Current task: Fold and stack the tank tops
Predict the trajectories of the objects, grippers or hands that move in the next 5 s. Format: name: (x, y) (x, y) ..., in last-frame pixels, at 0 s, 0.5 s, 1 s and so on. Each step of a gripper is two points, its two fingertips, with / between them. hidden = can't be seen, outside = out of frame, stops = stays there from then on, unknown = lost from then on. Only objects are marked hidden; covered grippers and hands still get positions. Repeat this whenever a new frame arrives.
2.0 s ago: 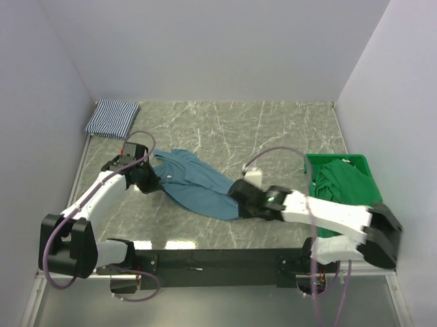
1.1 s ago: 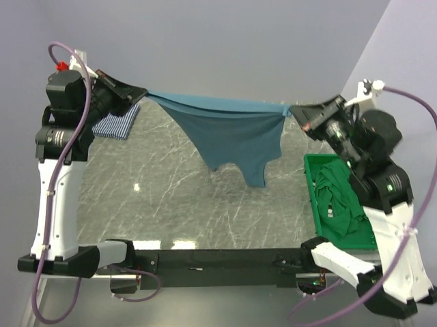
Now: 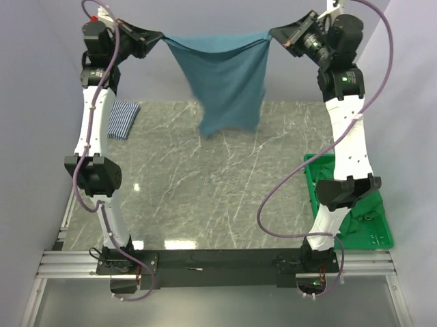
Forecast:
blue tank top: (225, 80) (218, 124) (225, 166) (227, 174) (227, 174) (227, 174) (227, 174) (227, 175) (229, 176) stops
robot's left gripper: (161, 33)/(161, 33) (167, 123)/(167, 123) (171, 187)/(171, 187) (170, 207)/(171, 206) (159, 185)/(168, 175) (150, 148)/(158, 139) (143, 141)/(149, 132) (147, 143)/(152, 135) (158, 149)/(163, 141) (179, 163)/(186, 156) (186, 162)/(190, 159)
robot's right gripper: (271, 30)/(271, 30) (264, 137)/(264, 137) (264, 201)/(264, 201) (267, 221)/(270, 225) (259, 199)/(268, 205) (165, 189)/(173, 189) (170, 201)/(177, 200) (166, 206)/(174, 205) (182, 213)/(182, 213) (200, 223)/(200, 223) (198, 224)/(198, 224)

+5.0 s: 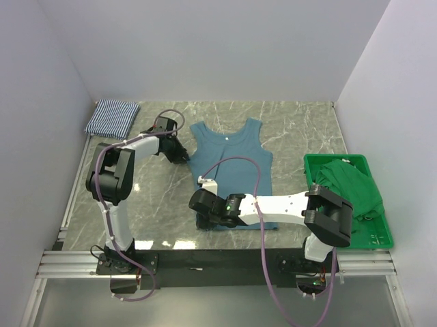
blue tank top: (232, 176) (221, 180) stops
robot's left gripper: (186, 162)/(189, 159) (180, 152)/(180, 152) (167, 149)/(167, 149) (197, 141)/(197, 141) (207, 148)/(207, 148) (211, 150)/(211, 150) (204, 147)/(214, 143) (156, 128)/(157, 126) (173, 135)/(174, 133) (188, 128)/(189, 127) (201, 123)/(202, 122)
robot's right gripper: (198, 224)/(198, 224) (176, 219)/(176, 219) (167, 219)/(167, 219) (196, 222)/(196, 222) (206, 227)/(206, 227) (210, 229)/(212, 230) (213, 222)/(220, 225) (191, 211)/(199, 211) (200, 207)/(208, 206) (209, 203)/(218, 203) (216, 199)/(224, 199)

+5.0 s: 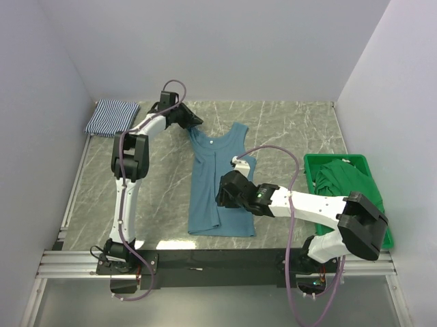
robot's left gripper: (201, 123)/(202, 122) (192, 120)/(196, 115) (170, 126)/(179, 117) (176, 133)/(187, 124) (184, 129)/(188, 126) (188, 127)/(188, 127) (188, 126)/(192, 123) (184, 128)/(191, 122) (189, 131)/(192, 129) (192, 126)/(192, 126) (199, 120)/(199, 120)
robot's right gripper: (217, 199)/(225, 199) (216, 197)/(225, 197) (215, 194)/(224, 194) (216, 194)/(224, 194) (216, 194)/(224, 195) (218, 196)/(226, 196) (216, 195)/(224, 195) (215, 197)/(222, 197) (209, 204)/(217, 203) (193, 220)/(201, 218) (190, 224)/(198, 222)

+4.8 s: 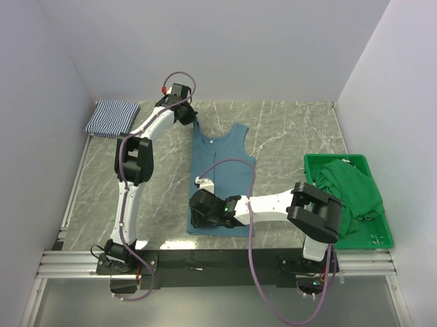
robot's left gripper: (196, 120)/(196, 120) (201, 129)/(203, 127) (193, 107)/(204, 98) (194, 141)/(196, 140) (218, 194)/(221, 193) (189, 197)/(194, 195) (182, 216)/(188, 214) (183, 217)/(188, 215) (183, 217)/(188, 215) (187, 214)/(193, 213) (185, 222)/(193, 222)
robot's right gripper: (192, 222)/(199, 220) (190, 225)/(197, 223) (192, 207)/(202, 206) (232, 162)/(241, 164) (248, 165)/(256, 168) (219, 206)/(227, 206) (214, 221)/(223, 220) (214, 223)/(214, 223) (214, 225)/(214, 225) (217, 229)/(223, 229) (219, 197)/(227, 198)

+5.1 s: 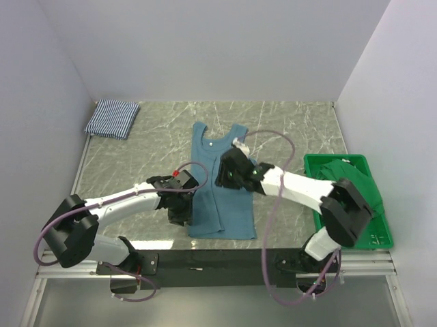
blue tank top: (222, 184) (222, 184) (222, 184) (222, 184) (222, 183) (222, 183) (222, 183) (209, 177) (201, 178) stops
robot's left gripper: (184, 225)/(191, 224) (182, 229)/(190, 229) (185, 231)/(188, 231) (186, 232)/(186, 232) (185, 231)/(185, 231) (192, 207)/(196, 207) (198, 222)/(198, 222) (172, 206)/(172, 206) (159, 195)/(168, 190) (196, 217)/(208, 218) (198, 229)/(209, 230)
robot's right gripper: (216, 182)/(225, 183) (214, 158)/(222, 160) (211, 157)/(218, 158) (214, 155)/(214, 155) (218, 152)/(218, 152) (216, 139)/(223, 141) (235, 150)/(243, 153) (241, 161)/(249, 163) (240, 166)/(248, 168) (239, 171)/(246, 174) (241, 171)/(241, 171)

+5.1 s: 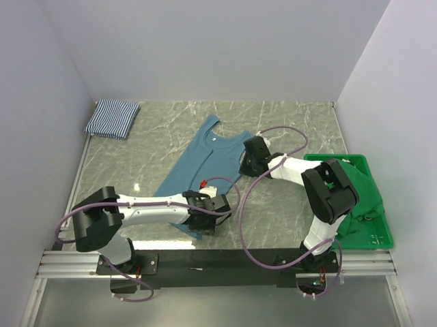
robot's left gripper: (198, 231)/(208, 232) (202, 233)/(203, 233) (209, 227)/(209, 227) (191, 219)/(191, 219) (199, 230)/(199, 230) (197, 236)/(197, 236) (188, 225)/(188, 225) (180, 224)/(180, 224) (175, 223)/(175, 223) (173, 218)/(173, 218) (169, 216)/(173, 215)
robot's right gripper: (241, 171)/(241, 171) (243, 170)/(243, 170) (243, 162)/(243, 162) (223, 146)/(223, 146) (240, 170)/(240, 170) (243, 170)/(243, 170) (232, 157)/(232, 157) (222, 156)/(222, 156) (218, 154)/(218, 154) (216, 156)/(219, 156) (214, 154)/(221, 155)

